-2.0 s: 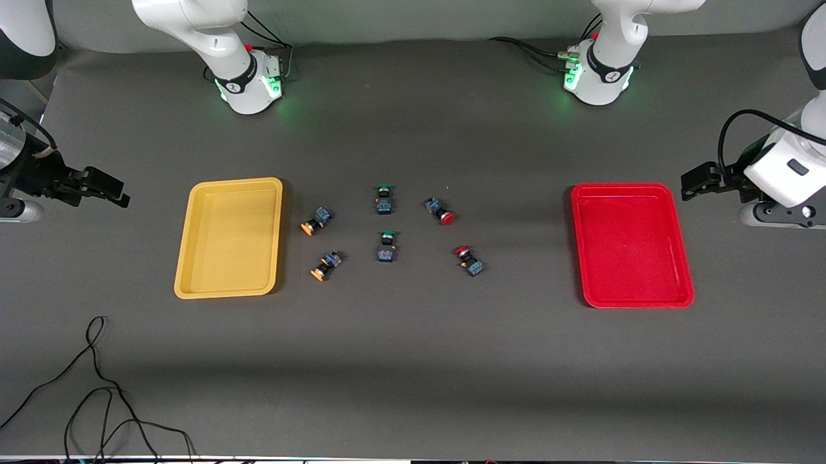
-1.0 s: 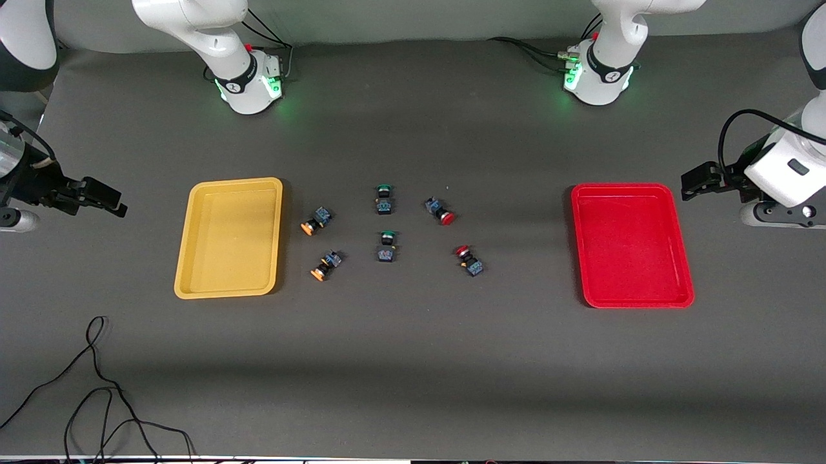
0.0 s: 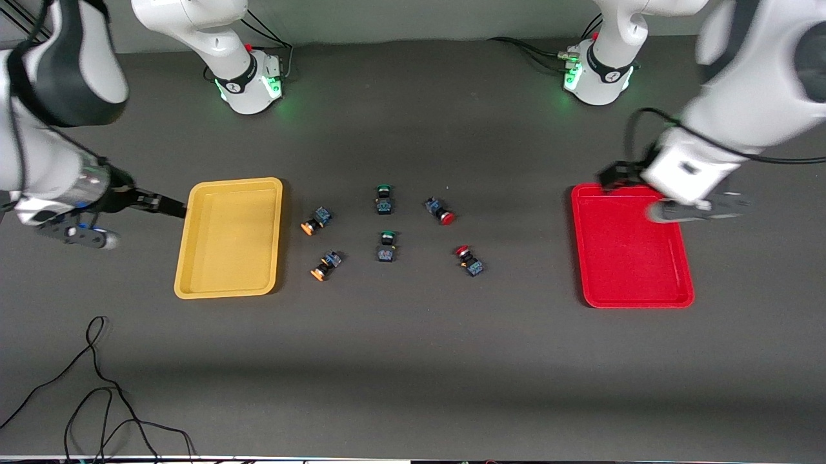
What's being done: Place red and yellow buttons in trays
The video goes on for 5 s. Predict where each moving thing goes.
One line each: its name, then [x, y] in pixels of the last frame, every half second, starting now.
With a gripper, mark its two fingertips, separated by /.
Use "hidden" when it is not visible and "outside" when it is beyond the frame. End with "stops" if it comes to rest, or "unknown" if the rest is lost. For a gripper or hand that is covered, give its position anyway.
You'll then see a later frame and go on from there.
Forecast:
yellow push button: [316, 222] [316, 222] [316, 222] [316, 222] [316, 222] [314, 221] [311, 219] [297, 214] [241, 202] [226, 202] [225, 206]
red push button: [439, 211] [439, 211] [439, 211] [439, 211] hidden hidden hidden hidden [618, 209] [607, 235] [607, 241]
robot's left gripper: [606, 191]/[655, 186] [471, 182]/[510, 165] [442, 195]/[470, 168] [432, 218]/[456, 193] [432, 222]/[454, 200] [440, 220]/[449, 212] [438, 220]/[448, 212] [506, 213]/[520, 208] [610, 223]/[625, 222] [601, 248]/[613, 248] [607, 251]/[639, 251]
robot's right gripper: [146, 204]/[184, 213] [242, 186]/[271, 209] [276, 188]/[300, 212] [305, 196]/[328, 218] [310, 200]/[332, 221] [306, 204]/[327, 225] [312, 211]/[322, 221] [306, 203]/[316, 213] [241, 196]/[251, 206] [223, 197]/[232, 206] [223, 202]/[232, 211]

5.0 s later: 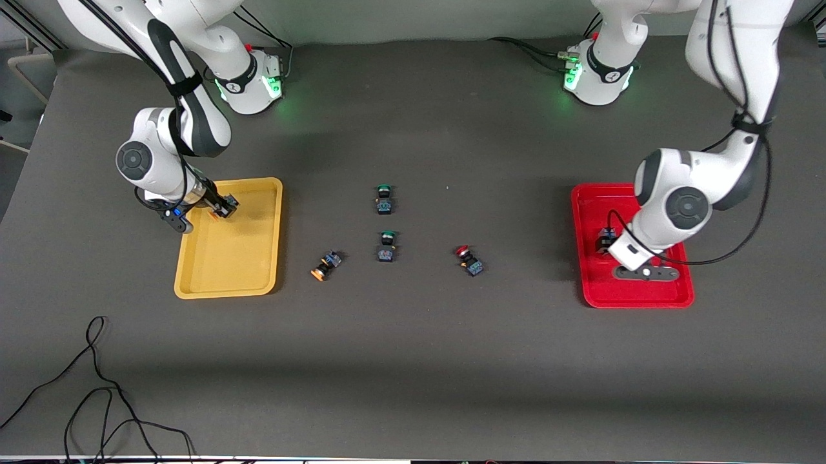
red push button: [470, 260] [470, 260] [470, 260] [470, 260] hidden hidden hidden [655, 234] [658, 244] [651, 246] [650, 246]
robot's left gripper: [604, 251]/[634, 252] [607, 244]/[648, 241] [504, 254]/[542, 243] [469, 284]/[499, 267] [460, 280]/[486, 263] [470, 272]/[482, 264] [515, 252]/[532, 248] [647, 250]/[665, 249] [650, 257]/[666, 257] [649, 255]/[683, 256] [692, 244]/[738, 243]
robot's right gripper: [223, 202]/[232, 211] [225, 203]/[236, 213] [220, 197]/[241, 218] [210, 209]/[235, 230] [252, 223]/[280, 246] [290, 248]/[318, 269] [306, 253]/[334, 273] [307, 261]/[336, 280] [310, 262]/[338, 281] [314, 254]/[340, 272] [326, 255]/[341, 265]

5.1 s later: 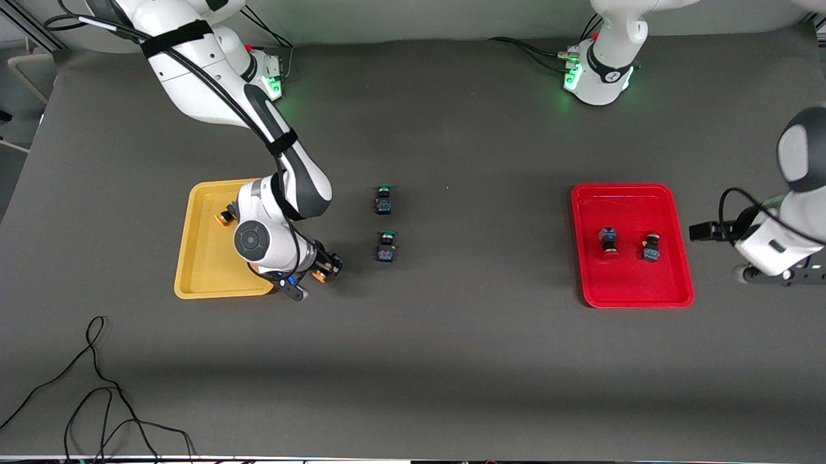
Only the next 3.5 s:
yellow push button: [327, 268] [306, 269] [247, 262] stops
robot's left gripper: [695, 237]/[743, 237] [695, 205]/[748, 207] [677, 198]/[731, 201] [686, 194]/[740, 197] stops
robot's right gripper: [327, 257]/[338, 264] [307, 256]/[316, 263] [244, 251]/[253, 257] [238, 248]/[247, 254] [228, 244]/[249, 259] [157, 228]/[184, 244] [95, 197]/[135, 206] [103, 191]/[148, 197]

